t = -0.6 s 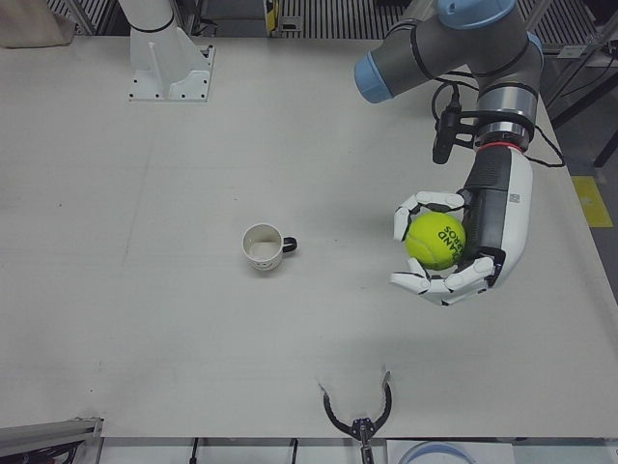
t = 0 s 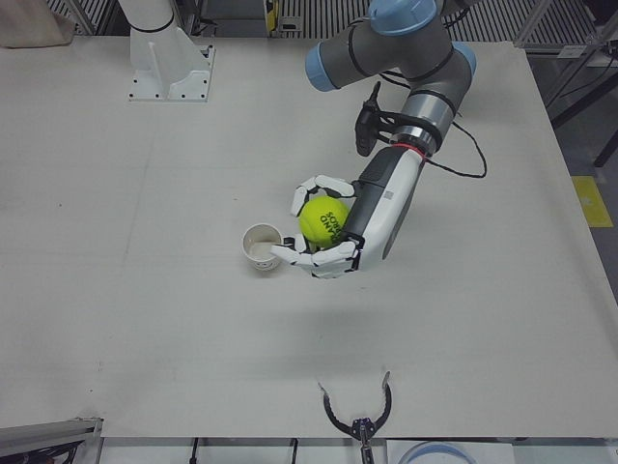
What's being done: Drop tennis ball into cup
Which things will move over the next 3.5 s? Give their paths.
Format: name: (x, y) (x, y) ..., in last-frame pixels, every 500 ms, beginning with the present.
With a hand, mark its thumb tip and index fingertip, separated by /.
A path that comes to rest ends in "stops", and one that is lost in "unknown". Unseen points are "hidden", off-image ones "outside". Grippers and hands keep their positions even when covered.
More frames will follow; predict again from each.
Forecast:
yellow tennis ball: (323, 221) (286, 217) (254, 214) (252, 213) hidden hidden hidden (265, 250)
five-fingered robot hand: (295, 213)/(272, 249) (263, 207)/(239, 247) (235, 203)/(214, 249) (232, 203)/(227, 278) (223, 202)/(223, 292) (214, 202)/(215, 301) (258, 222)/(287, 347) (356, 263)/(439, 427)

